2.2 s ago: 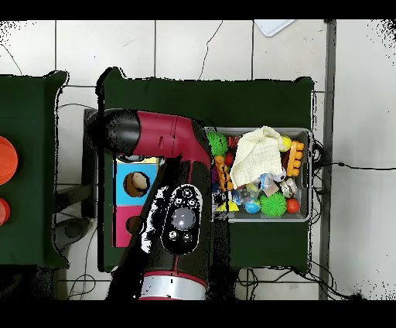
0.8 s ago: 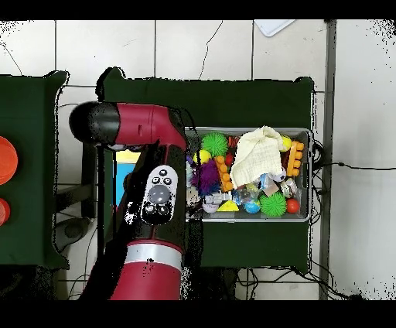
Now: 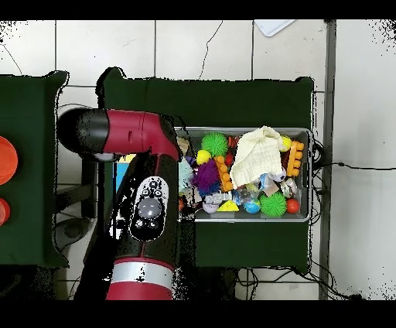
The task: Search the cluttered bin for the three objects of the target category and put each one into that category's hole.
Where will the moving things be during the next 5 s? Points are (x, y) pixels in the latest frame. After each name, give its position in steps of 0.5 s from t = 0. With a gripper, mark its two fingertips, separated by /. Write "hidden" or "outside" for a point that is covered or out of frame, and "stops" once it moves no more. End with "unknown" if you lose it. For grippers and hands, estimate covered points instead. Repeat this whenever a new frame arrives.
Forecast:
gripper: (131, 141)/(131, 141) (148, 143)/(148, 143) (159, 143)/(159, 143) (160, 136)/(160, 136) (150, 137)/(150, 137) (149, 137)/(149, 137) (150, 136)/(150, 136) (150, 136)/(150, 136) (149, 136)/(149, 136) (147, 137)/(147, 137) (137, 140)/(137, 140)

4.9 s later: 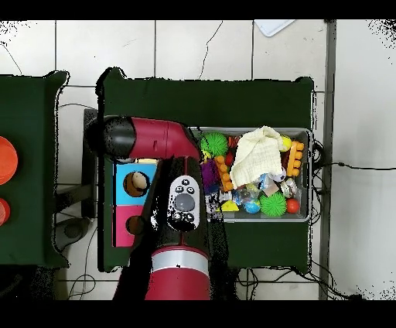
gripper: (140, 138)/(140, 138) (129, 145)/(129, 145) (136, 148)/(136, 148) (143, 146)/(143, 146) (146, 143)/(146, 143) (148, 136)/(148, 136) stops

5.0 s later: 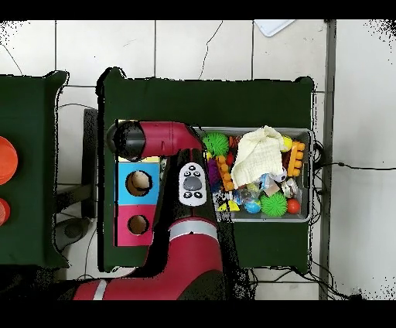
gripper: (149, 134)/(149, 134) (148, 134)/(148, 134) (148, 136)/(148, 136) (147, 141)/(147, 141) (148, 141)/(148, 141) (157, 132)/(157, 132) (164, 126)/(164, 126) (156, 125)/(156, 125) (116, 138)/(116, 138) (112, 148)/(112, 148) (133, 146)/(133, 146)

